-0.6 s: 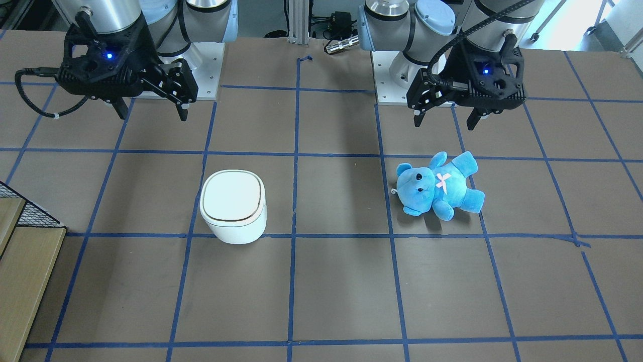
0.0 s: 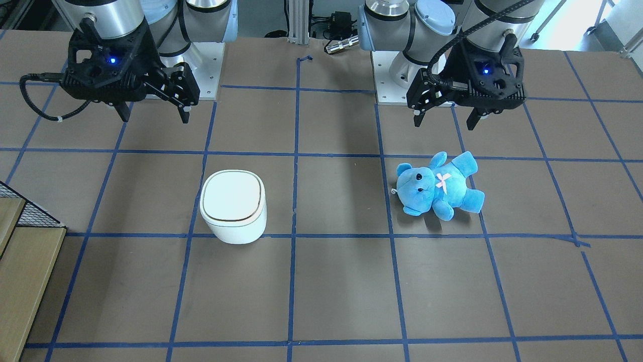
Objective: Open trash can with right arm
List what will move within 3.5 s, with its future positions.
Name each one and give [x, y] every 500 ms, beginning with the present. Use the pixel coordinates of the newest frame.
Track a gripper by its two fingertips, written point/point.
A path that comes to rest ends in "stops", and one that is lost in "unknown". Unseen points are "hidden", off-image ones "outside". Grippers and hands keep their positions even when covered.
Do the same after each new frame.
white trash can lid: [232, 195] [232, 195] [232, 195] [232, 195] [233, 195] [236, 192] [243, 185] [243, 185]
robot's right gripper: [183, 120]/[129, 117] [183, 131]/[137, 129] [207, 157]/[204, 157] [223, 181]/[223, 181] [226, 193]/[226, 193] [225, 182]/[212, 181] [205, 138]/[150, 135] [168, 132]/[109, 130]

